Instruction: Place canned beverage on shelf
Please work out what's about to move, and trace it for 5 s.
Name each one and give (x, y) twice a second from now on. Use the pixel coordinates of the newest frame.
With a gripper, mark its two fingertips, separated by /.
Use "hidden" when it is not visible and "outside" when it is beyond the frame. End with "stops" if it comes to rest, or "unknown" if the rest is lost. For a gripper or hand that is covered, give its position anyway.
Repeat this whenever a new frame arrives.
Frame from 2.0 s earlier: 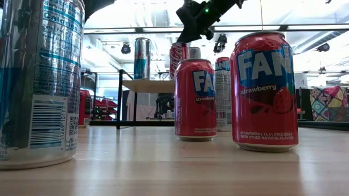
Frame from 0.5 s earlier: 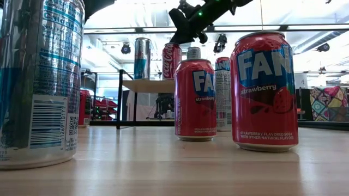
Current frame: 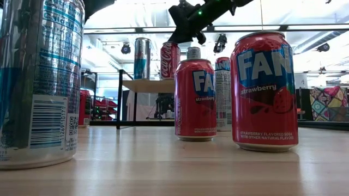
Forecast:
robot's left gripper: (113, 0)/outside (113, 0)/outside (114, 1)/outside outside outside (133, 3)/outside (139, 21)/(137, 12) (138, 23)/(136, 12) (137, 34)/(139, 24) (139, 45)/(142, 38) (143, 51)/(146, 44)
robot's right gripper: (168, 44)/(168, 44) (168, 43)/(168, 43) (171, 34)/(171, 34) (178, 15)/(178, 15) (192, 12)/(192, 12) (196, 14)/(196, 14) (193, 17)/(193, 17) stops

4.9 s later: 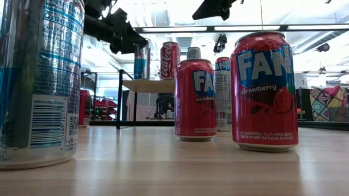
slim silver and blue can: (142, 59) (142, 59) (143, 59) (143, 58) (144, 58) (145, 64) (144, 68) stops
robot's left gripper: (142, 51)/(146, 44) (144, 52)/(147, 46) (144, 51)/(146, 47) (143, 48)/(145, 44) (144, 48)/(148, 45) (145, 58)/(149, 56) (143, 61)/(148, 59) (143, 61)/(148, 58) (143, 61)/(148, 58) (142, 58)/(148, 56) (139, 50)/(145, 47)

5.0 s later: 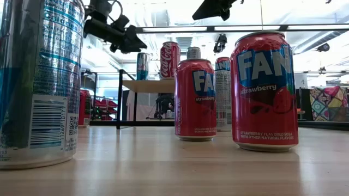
robot's left gripper: (139, 50)/(145, 47) (136, 30)/(140, 24) (138, 10)/outside outside outside outside outside stops
robot's right gripper: (193, 18)/(193, 18) (193, 18)/(193, 18) (195, 18)/(195, 18) (211, 24)/(211, 24) (245, 32)/(245, 32) (288, 43)/(289, 43) (300, 15)/(300, 15) outside outside outside outside/(260, 9)

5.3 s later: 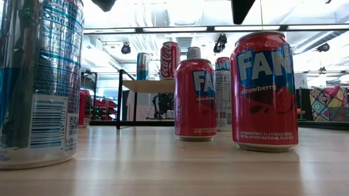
red strawberry Fanta can: (263, 92) (263, 92) (263, 92) (261, 86) (256, 54) (246, 23) (219, 3) (204, 20) (202, 33) (206, 41) (211, 46)
robot's right gripper: outside/(243, 22) (280, 26)/(255, 51) (280, 47)/(255, 68) (273, 67)/(255, 81) (278, 50)/(259, 71) outside/(242, 14) outside (204, 4)/(206, 22) (202, 21)/(206, 33) (207, 31)/(211, 39) (210, 39)/(216, 44)

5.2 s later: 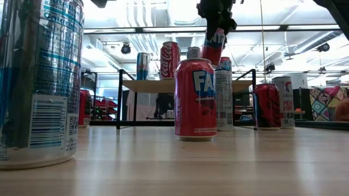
red strawberry Fanta can: (213, 48) (216, 55) (221, 57) (219, 42) (212, 25) (218, 41) (229, 59) (232, 61) stops
robot's right gripper: (211, 40)/(217, 45) (214, 46)/(220, 50) (220, 51)/(225, 55) (217, 31)/(223, 40) (211, 13)/(217, 26) (216, 32)/(223, 39) (227, 53)/(233, 56) (230, 57)/(236, 59) stops

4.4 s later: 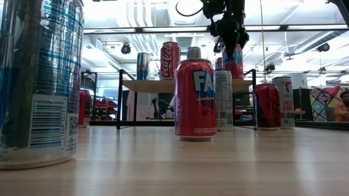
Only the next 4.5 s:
robot's right gripper: (231, 58)/(236, 60) (231, 58)/(236, 60) (229, 59)/(235, 60) (228, 59)/(235, 60) (225, 53)/(233, 54) (220, 42)/(230, 43) (223, 15)/(228, 19) (237, 7)/(237, 7) (234, 23)/(234, 23) (237, 50)/(237, 50)

